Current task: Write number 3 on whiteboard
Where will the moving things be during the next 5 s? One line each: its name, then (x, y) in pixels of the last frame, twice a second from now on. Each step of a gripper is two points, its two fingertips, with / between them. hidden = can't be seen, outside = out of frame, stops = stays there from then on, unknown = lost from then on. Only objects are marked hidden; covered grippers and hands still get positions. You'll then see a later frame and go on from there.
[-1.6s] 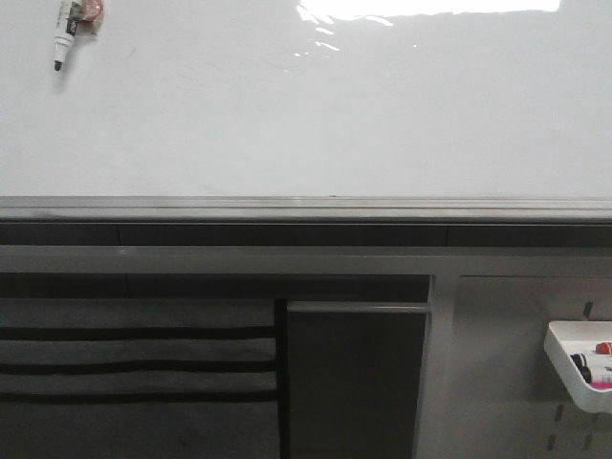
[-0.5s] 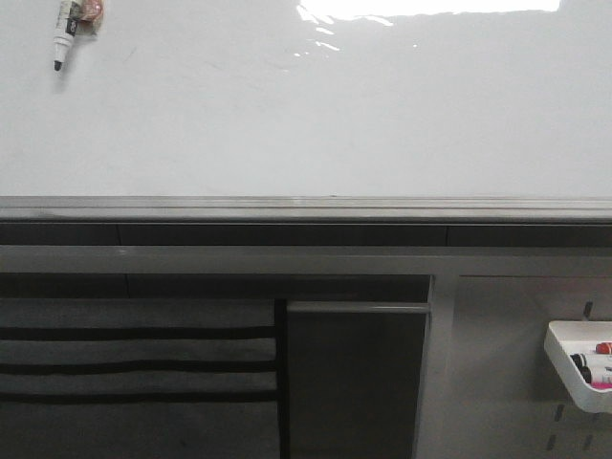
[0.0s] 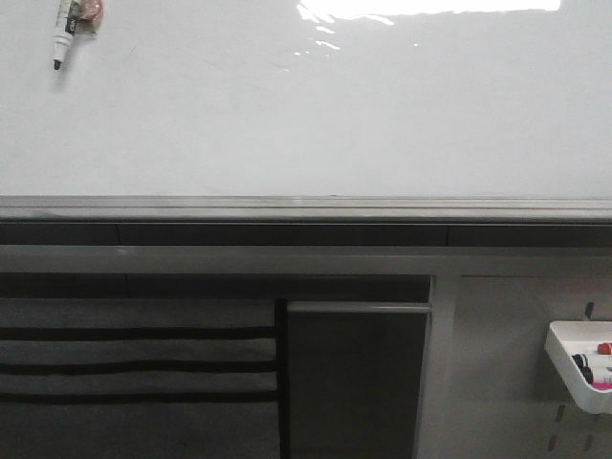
marker with taped red magnet: (74, 8) (74, 8) (74, 8) (74, 8) (74, 8) (74, 8) (74, 8) (73, 8) (62, 7) (47, 14) (114, 56)
left gripper: outside outside outside outside outside outside (79, 25)/(27, 15) (94, 41)/(48, 34) (75, 37)/(47, 26) (38, 61)/(23, 30) (82, 117)/(73, 62)

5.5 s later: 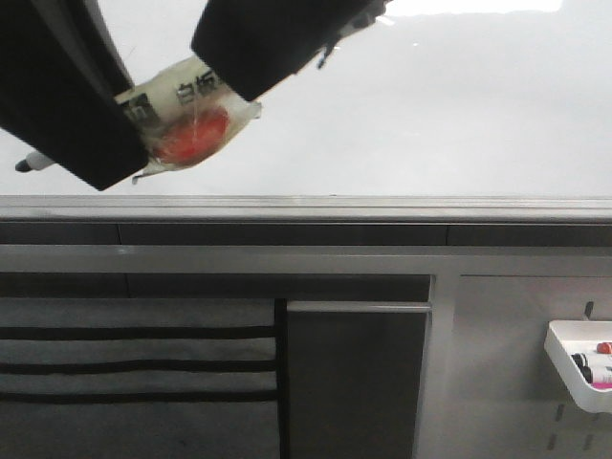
marker with taped red magnet: (182, 99) (197, 76) (199, 74) (209, 75) (285, 67) (469, 69) (491, 54) (434, 16) (391, 47) (377, 73) (370, 112)
left gripper: (126, 174)/(122, 96) (152, 151)/(146, 74) (153, 150)/(148, 73) (146, 140)/(147, 63) (127, 91)/(145, 21) outside outside outside outside outside outside
right gripper: (220, 77)/(244, 65) (213, 68)/(236, 56) (224, 64)/(246, 52) (239, 62)/(260, 51) (311, 58)/(330, 50) (493, 61)/(513, 59) (516, 46)/(536, 47) (461, 5)/(483, 9) (399, 30)/(428, 33) (380, 57)/(408, 59) (374, 97)/(402, 99)

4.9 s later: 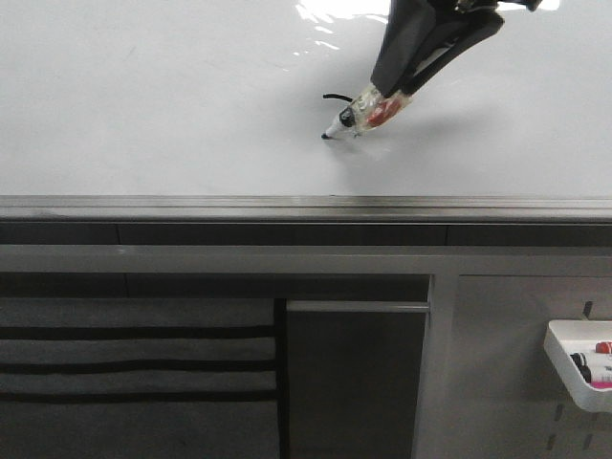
marker with taped red magnet: (375, 103) (354, 144) (355, 106) (347, 80) (337, 57) (335, 55) (326, 46) (257, 39) (139, 40) (126, 42) (123, 56)
left gripper: outside outside outside outside (254, 138)/(240, 58) (291, 135)/(278, 70) (281, 123)/(269, 65) (224, 108)/(216, 55) (134, 94)/(133, 40) (123, 96)/(125, 41) (120, 107)/(122, 54)
right gripper: (379, 88)/(406, 90) (357, 132)/(386, 132) (383, 92)/(407, 84) (383, 69)/(404, 57) (377, 50)/(396, 36) (375, 47)/(394, 34) (389, 29)/(407, 18) (413, 8)/(430, 0) outside outside outside

